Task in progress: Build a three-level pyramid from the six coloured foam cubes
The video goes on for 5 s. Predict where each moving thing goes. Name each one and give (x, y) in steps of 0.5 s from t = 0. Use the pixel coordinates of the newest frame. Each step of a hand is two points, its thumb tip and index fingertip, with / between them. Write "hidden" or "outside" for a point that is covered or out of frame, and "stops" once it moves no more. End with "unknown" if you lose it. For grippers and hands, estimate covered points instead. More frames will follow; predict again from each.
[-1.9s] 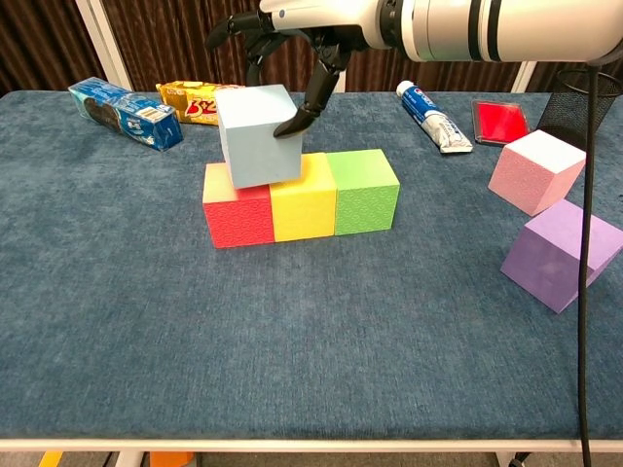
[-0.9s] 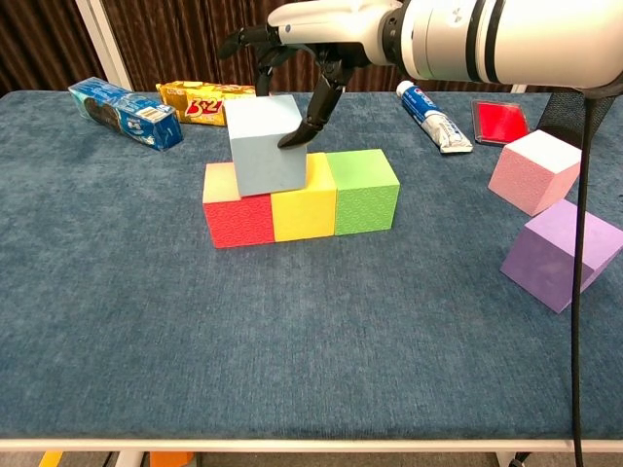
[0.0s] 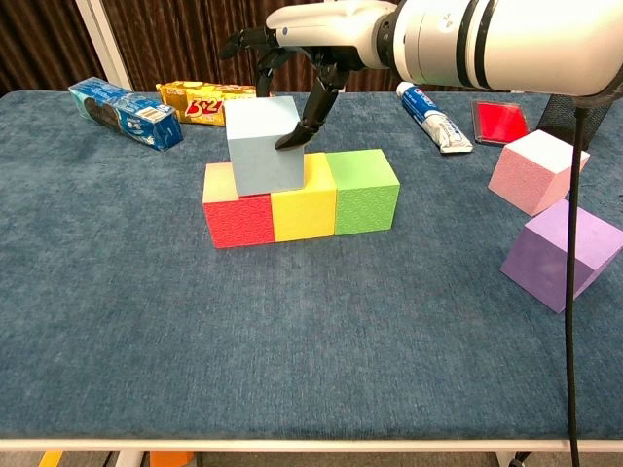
pink foam cube: (537, 172) (537, 172) (537, 172) (537, 172) (537, 172) (537, 172) (537, 172) (534, 159) (500, 104) (433, 89) (357, 134)
black and white robot hand: (277, 147)/(221, 56) (274, 151)/(219, 62) (285, 159)/(224, 64) (295, 138)/(233, 33) (472, 111)/(403, 11) (574, 151)/(495, 71) (577, 178)/(495, 107) (559, 169)/(485, 89) (519, 110)/(449, 28) (441, 91)/(380, 17) (354, 140)/(295, 59)

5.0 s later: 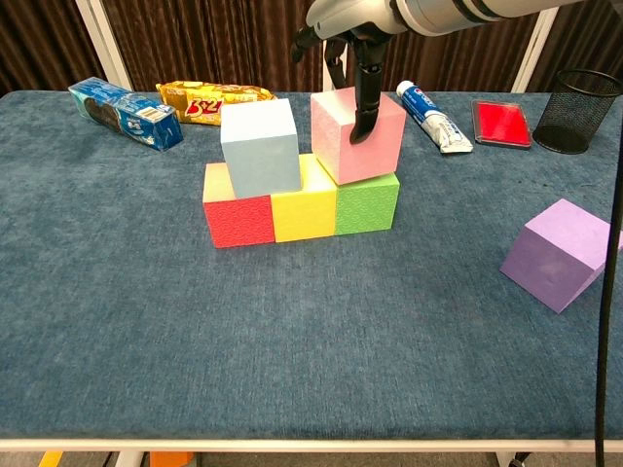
pink foam cube: (357, 134) (352, 134) (342, 138) (342, 138) (342, 138) (342, 138) (343, 130) (341, 137) (336, 139) (331, 138) (329, 142)
black and white robot hand: (354, 140)/(295, 59) (349, 141)/(292, 61) (348, 140)/(295, 64) (349, 123)/(306, 37) (374, 133)/(323, 46) (365, 135)/(315, 49) (358, 124)/(313, 33) (355, 131)/(312, 39) (349, 134)/(308, 41) (344, 133)/(304, 40) (340, 139)/(300, 44)

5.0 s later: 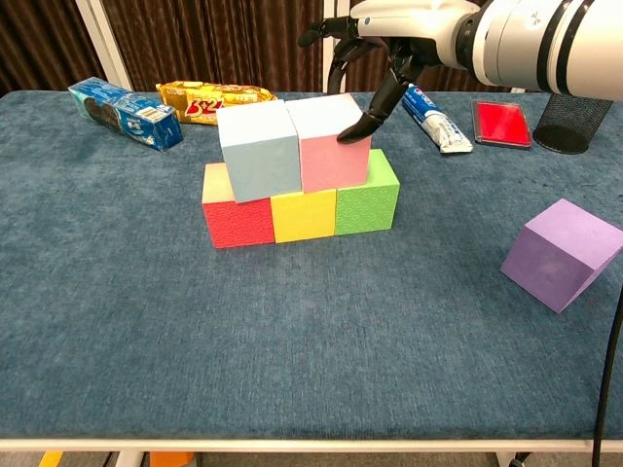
black and white robot hand: (340, 139)/(300, 44) (338, 144)/(301, 48) (344, 150)/(305, 54) (345, 139)/(300, 39) (281, 138)/(224, 37) (247, 139)/(198, 38) (243, 135)/(196, 33) (245, 138)/(201, 37) (250, 148)/(201, 48) (246, 126)/(193, 18) (508, 68)/(458, 0)

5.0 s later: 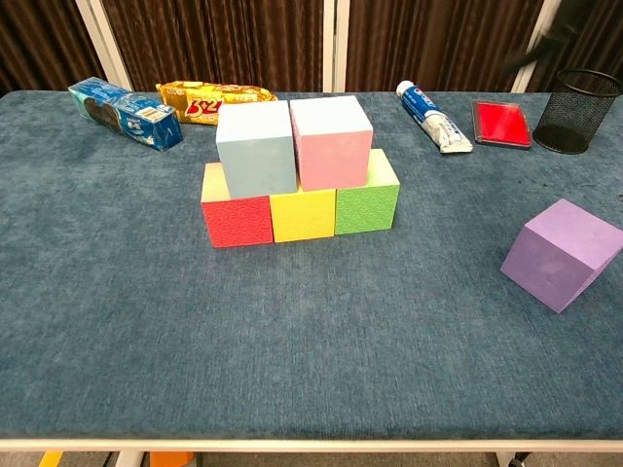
purple foam cube: (562, 255) (562, 255) (556, 239) (508, 153) (398, 61) (273, 67) (290, 61) (290, 76) (288, 81) stops
black and white robot hand: (508, 68)/(458, 0) (621, 199)/(527, 120) (605, 247)/(498, 147) (546, 157)/(457, 67) (426, 58)/(360, 0) (285, 64)/(238, 0) (301, 57)/(258, 0) (300, 72)/(256, 0) (296, 77)/(252, 0) stops

